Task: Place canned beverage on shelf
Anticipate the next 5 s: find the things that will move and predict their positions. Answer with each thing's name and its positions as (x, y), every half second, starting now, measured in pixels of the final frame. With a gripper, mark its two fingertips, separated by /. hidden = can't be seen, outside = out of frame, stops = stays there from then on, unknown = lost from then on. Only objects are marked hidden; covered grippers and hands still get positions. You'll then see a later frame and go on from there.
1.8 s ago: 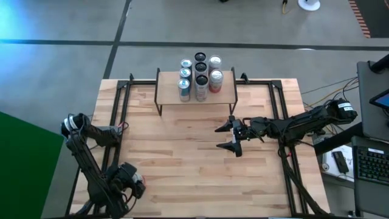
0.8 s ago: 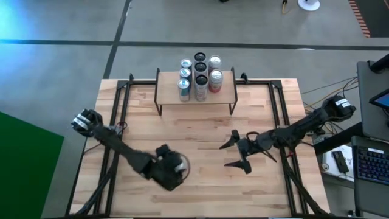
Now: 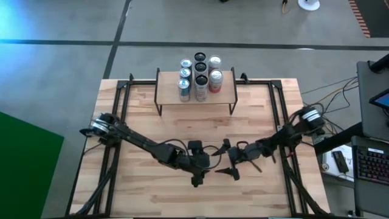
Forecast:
pink and white can: (205, 161) (210, 163) (212, 163) (218, 155) (225, 144) (227, 136) (222, 130) (218, 125) (217, 121) (216, 117) (215, 113)
robot's left gripper: (208, 156)/(209, 169) (214, 160)/(214, 174) (215, 159)/(215, 173) (213, 145)/(216, 160) (207, 144)/(212, 159) (192, 135)/(198, 148) (188, 124)/(195, 136) (184, 120)/(191, 132) (180, 116)/(186, 128) (184, 116)/(189, 130) (190, 115)/(195, 129)
robot's right gripper: (215, 171)/(212, 156) (208, 175)/(205, 161) (208, 174)/(206, 162) (209, 168)/(207, 157) (222, 148)/(221, 137) (226, 143)/(225, 132) (216, 137)/(217, 125) (215, 130)/(216, 118) (212, 125)/(213, 113) (214, 129)/(214, 118) (212, 119)/(214, 108)

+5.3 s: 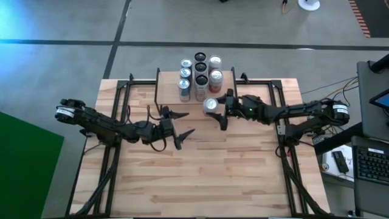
pink and white can: (210, 107) (215, 97) (217, 93) stops
robot's left gripper: (189, 114)/(195, 128) (189, 115)/(195, 129) (190, 114)/(195, 128) (190, 114)/(195, 128) (189, 114)/(195, 128) (189, 114)/(195, 129) (190, 117)/(194, 130) (189, 121)/(191, 126) (176, 124)/(176, 124) (168, 128)/(168, 128) (166, 127)/(166, 127)
robot's right gripper: (207, 112)/(210, 100) (212, 101)/(215, 91) (214, 97)/(217, 87) (214, 93)/(217, 84) (213, 95)/(217, 84) (221, 96)/(225, 86) (232, 114)/(234, 102) (234, 132)/(234, 124) (244, 132)/(243, 126) (245, 131)/(245, 127) (250, 128)/(250, 125)

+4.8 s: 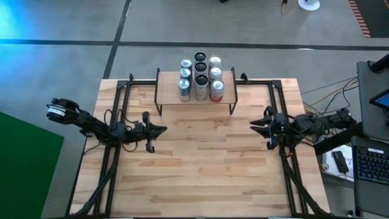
robot's left gripper: (168, 128)/(168, 128) (164, 125)/(164, 125) (156, 122)/(156, 122) (149, 121)/(149, 121) (150, 120)/(150, 120) (152, 121)/(152, 122) (152, 128)/(152, 128) (155, 131)/(155, 131) (157, 133)/(157, 133) stops

